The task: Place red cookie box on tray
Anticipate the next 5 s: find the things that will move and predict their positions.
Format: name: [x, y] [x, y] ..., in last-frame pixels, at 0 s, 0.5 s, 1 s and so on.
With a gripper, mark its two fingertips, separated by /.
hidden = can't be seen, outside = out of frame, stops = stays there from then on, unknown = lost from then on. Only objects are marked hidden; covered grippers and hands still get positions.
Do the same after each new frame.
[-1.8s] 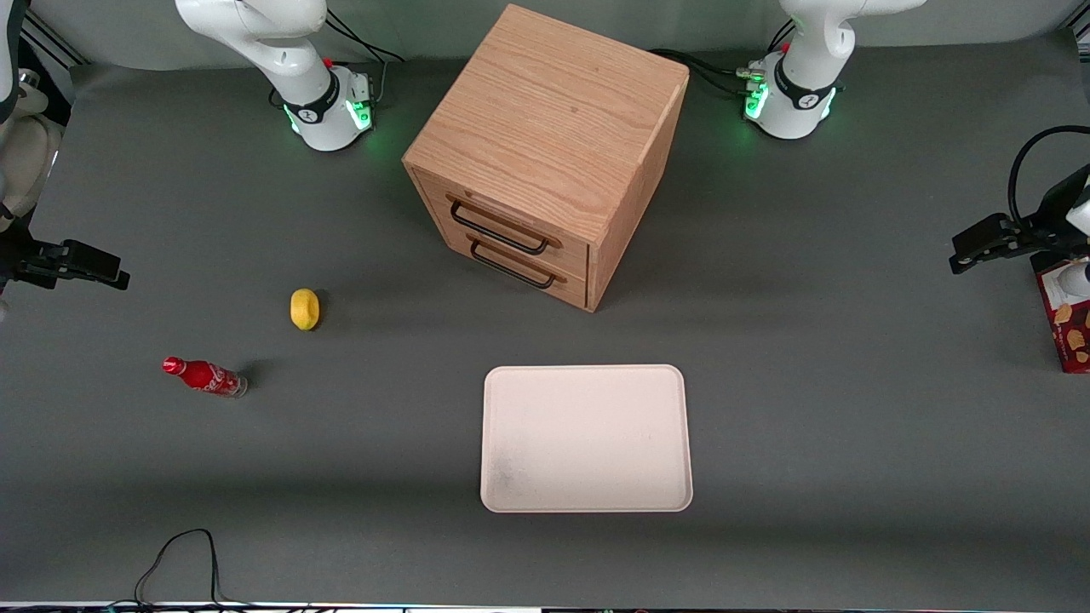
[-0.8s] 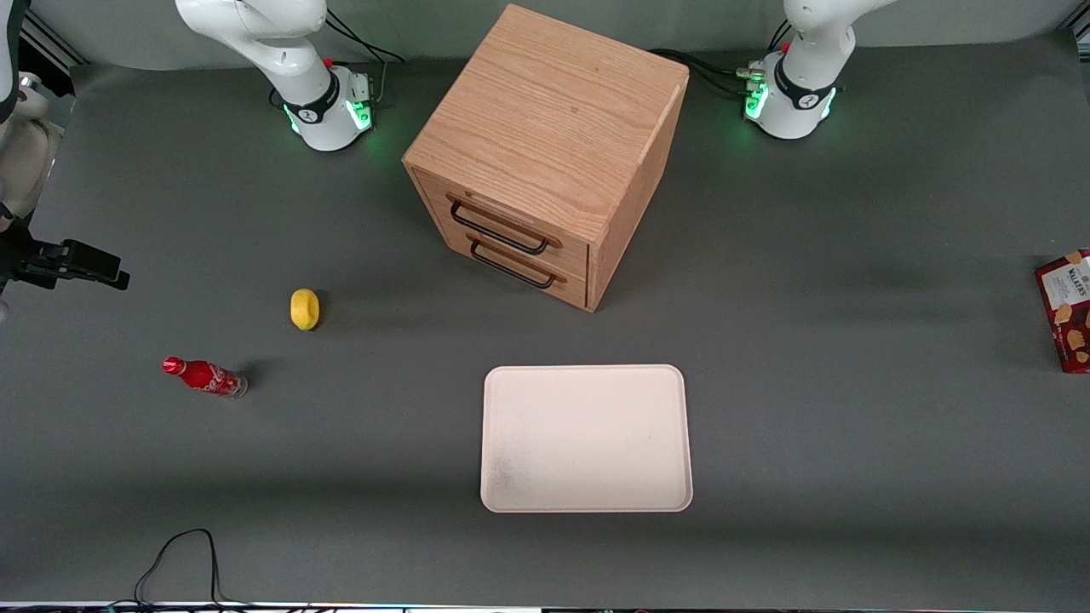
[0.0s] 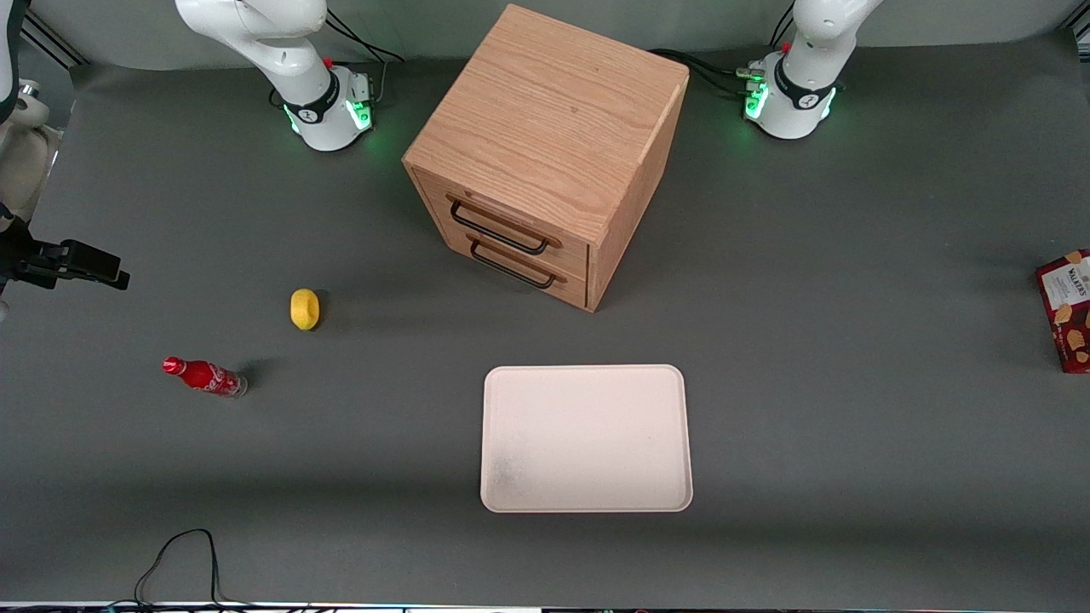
red cookie box: [1071, 312] [1071, 312] [1071, 312] [1071, 312] [1071, 310] [1083, 282] hidden hidden hidden [965, 328] [803, 330]
gripper: outside outside outside outside outside outside outside outside outside [971, 343]/[973, 343] [802, 332]/[805, 333]

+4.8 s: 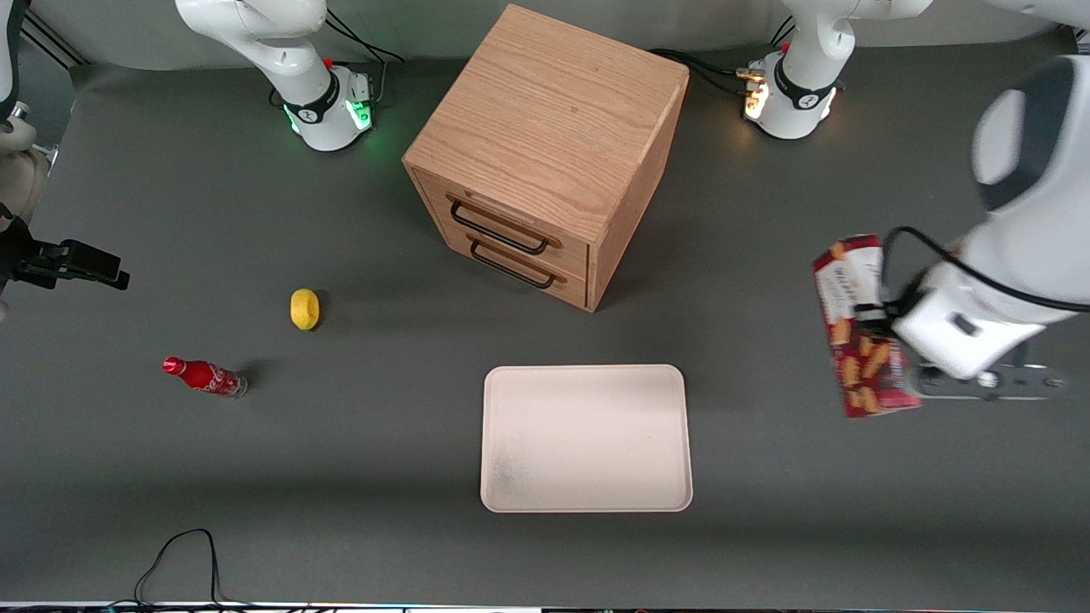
red cookie box: [865, 327] [736, 333] [703, 357] [685, 384] [666, 411] [665, 419] stops
gripper: [875, 337]/[878, 337] [736, 335]/[738, 335] [691, 366]/[693, 366] [670, 401]/[672, 401] [670, 421]/[671, 421] [666, 431]/[667, 431] [665, 432]/[672, 432] [649, 433]/[696, 432] [687, 383]/[750, 374] [756, 305]/[829, 290] [875, 283]/[949, 268]

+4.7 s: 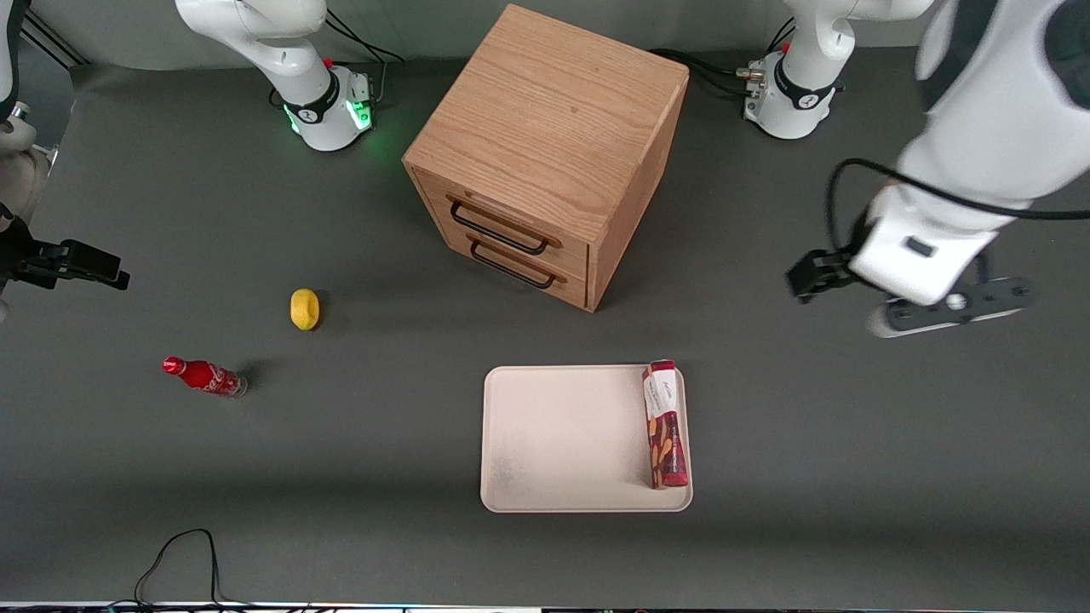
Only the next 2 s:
gripper: [804, 297]/[878, 281] [891, 277]/[964, 263] [940, 276]/[1012, 264] [932, 268]/[1003, 257] [927, 261]/[999, 254]

